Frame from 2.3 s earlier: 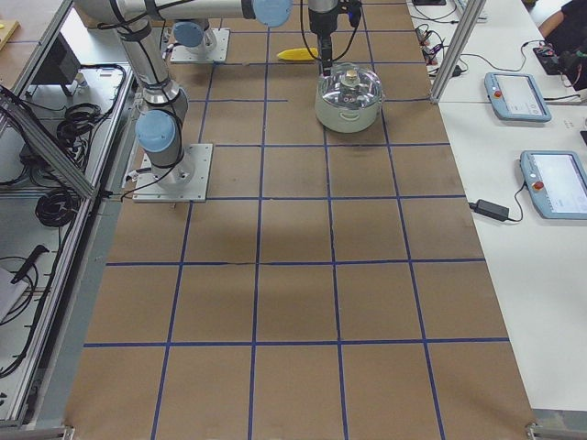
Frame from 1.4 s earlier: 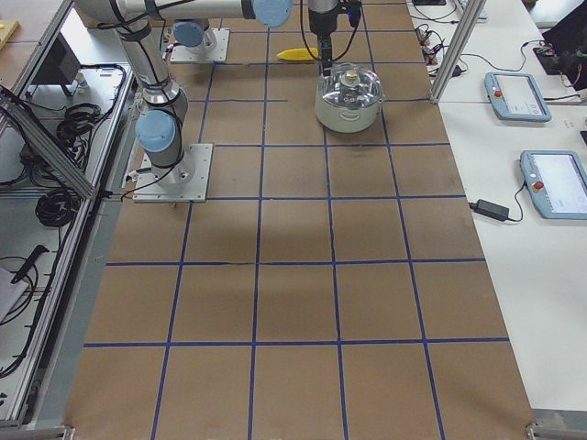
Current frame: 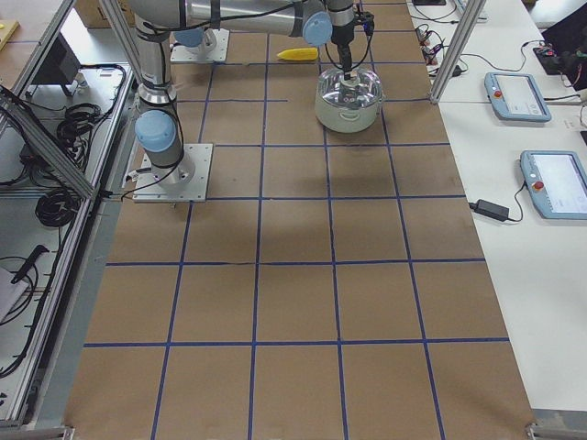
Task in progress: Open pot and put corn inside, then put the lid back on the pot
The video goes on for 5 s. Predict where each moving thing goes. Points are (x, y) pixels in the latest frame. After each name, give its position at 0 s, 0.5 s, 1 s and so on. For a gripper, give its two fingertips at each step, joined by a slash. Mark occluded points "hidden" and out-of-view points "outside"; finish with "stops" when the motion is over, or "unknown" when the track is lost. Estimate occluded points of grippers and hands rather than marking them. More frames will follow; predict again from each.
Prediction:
glass pot lid: (349, 84) (349, 84) (349, 84) (349, 84) (349, 84) (350, 84) (351, 83) (354, 79) (357, 83) (361, 88) (364, 93)
robot's left gripper: outside outside outside outside outside outside outside outside (316, 0)/(316, 12) (311, 30)/(310, 41) (307, 46)/(306, 58)
robot's right gripper: (344, 65)/(348, 79) (347, 64)/(352, 78) (347, 67)/(352, 82) (346, 68)/(351, 82) (346, 71)/(350, 84) (348, 72)/(351, 81) (349, 70)/(352, 79) (352, 65)/(355, 74) (362, 63)/(366, 72) (364, 71)/(368, 82) (362, 73)/(365, 84)

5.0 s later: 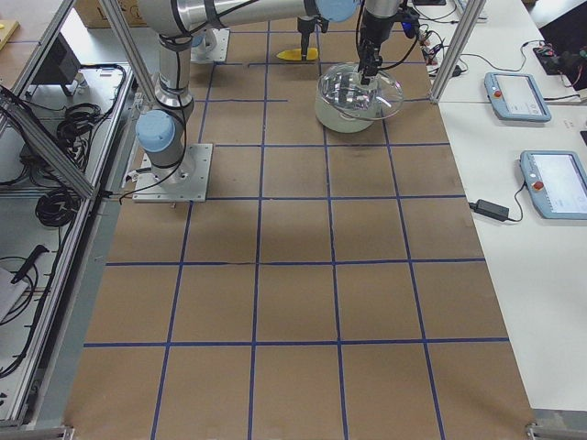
glass pot lid: (364, 93) (364, 95) (365, 100) (365, 106) (366, 112) (366, 111) (365, 110) (364, 108) (360, 97) (356, 86) (353, 83)
yellow corn cob: (298, 54) (298, 54) hidden hidden hidden hidden hidden (348, 96) stops
robot's left gripper: (307, 46)/(306, 58) (306, 49)/(305, 59) (309, 49)/(309, 54) (330, 34)/(330, 37) (351, 51)/(352, 54) (354, 75)/(355, 79) (358, 76)/(359, 83) (357, 58)/(360, 71) (345, 8)/(347, 20) outside outside
robot's right gripper: (362, 73)/(365, 84) (361, 75)/(364, 86) (366, 75)/(368, 86) (367, 85)/(371, 96) (365, 95)/(368, 106) (364, 97)/(367, 107) (363, 95)/(366, 105) (364, 92)/(367, 103) (364, 77)/(366, 86) (356, 69)/(357, 78) (350, 67)/(352, 76)

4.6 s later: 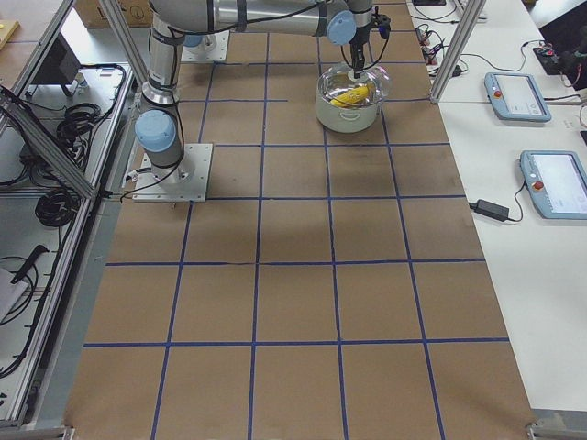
robot's right gripper: (355, 69)/(357, 77) (349, 67)/(351, 75) (348, 69)/(351, 77) (348, 69)/(350, 78) (348, 70)/(350, 79) (347, 70)/(349, 79) (347, 71)/(349, 79) (347, 68)/(350, 79) (353, 64)/(358, 80) (369, 61)/(376, 78) (368, 59)/(375, 76)

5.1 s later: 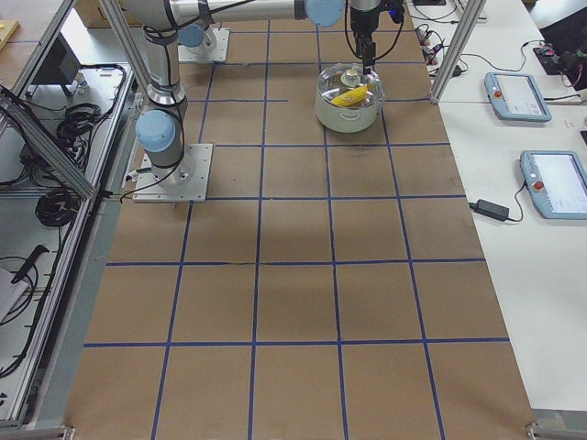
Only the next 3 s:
robot's right gripper: (361, 57)/(368, 74) (343, 50)/(349, 68) (338, 45)/(345, 62) (336, 53)/(342, 71) (332, 54)/(338, 72) stops

